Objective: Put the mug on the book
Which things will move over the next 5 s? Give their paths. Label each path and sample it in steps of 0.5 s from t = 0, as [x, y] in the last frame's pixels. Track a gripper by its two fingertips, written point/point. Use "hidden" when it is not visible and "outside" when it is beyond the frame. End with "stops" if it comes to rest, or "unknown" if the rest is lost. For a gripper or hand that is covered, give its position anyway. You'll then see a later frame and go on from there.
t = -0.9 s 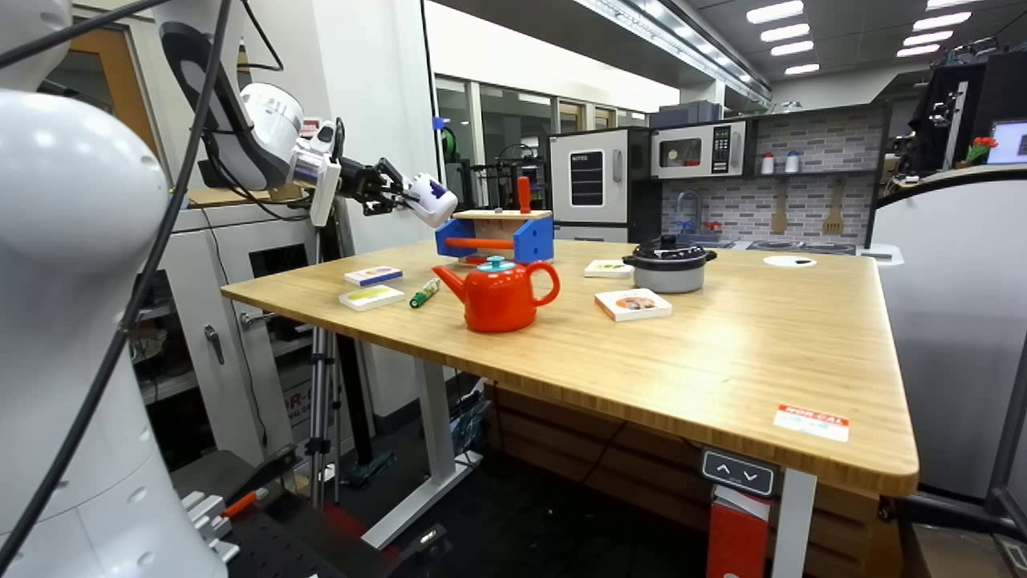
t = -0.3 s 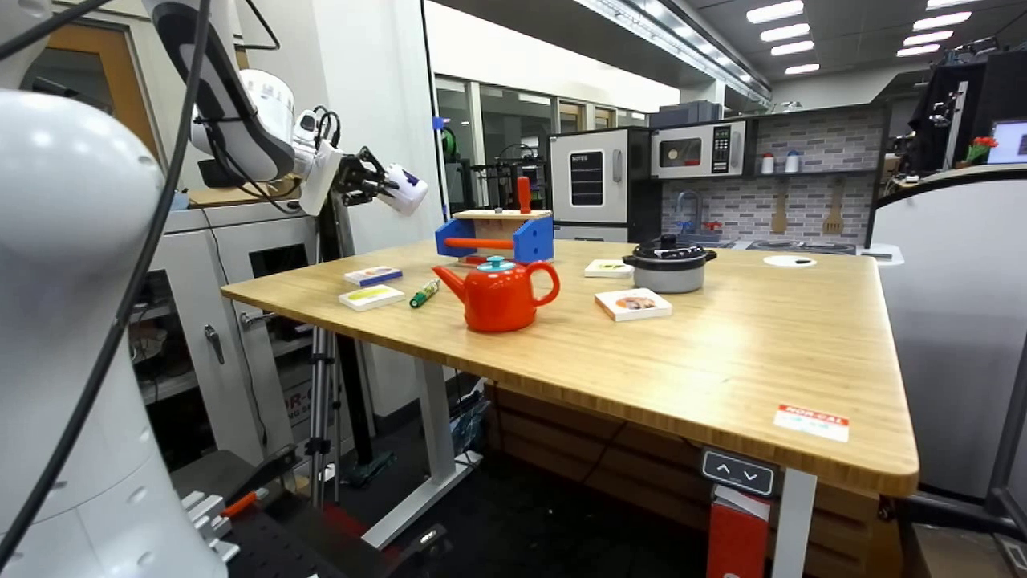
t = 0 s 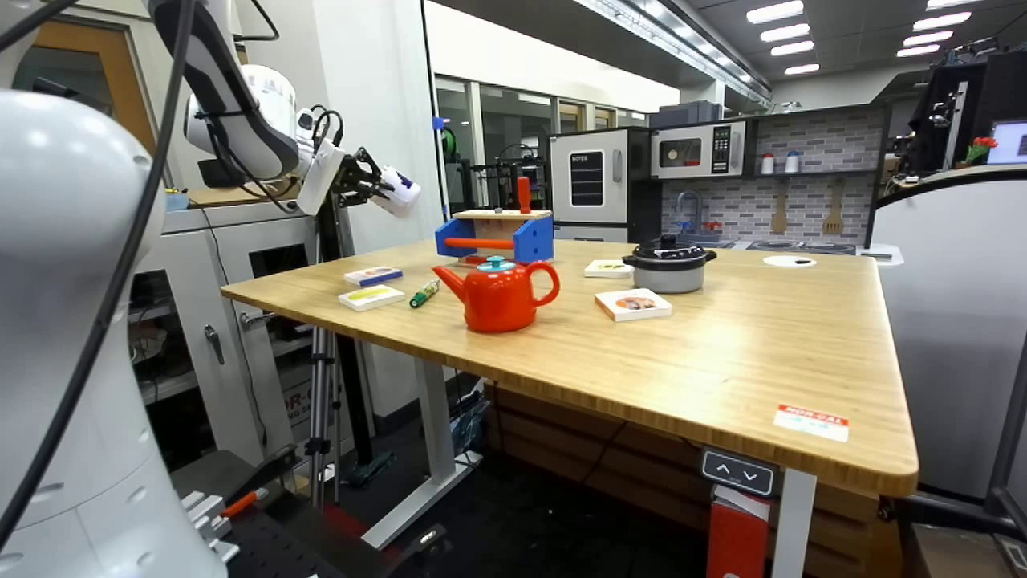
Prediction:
white mug with purple print: [395, 193] [392, 205] [380, 220] [367, 234] [369, 247] stops
gripper: [388, 190]/[385, 197] [387, 204]/[382, 209] [377, 217]/[372, 221] [365, 231]/[359, 236] [364, 246]/[358, 250] [368, 244]/[352, 254] [368, 244]/[352, 254] [368, 244]/[351, 255] [365, 241]/[331, 263] [362, 251]/[326, 274] [360, 246]/[324, 271]

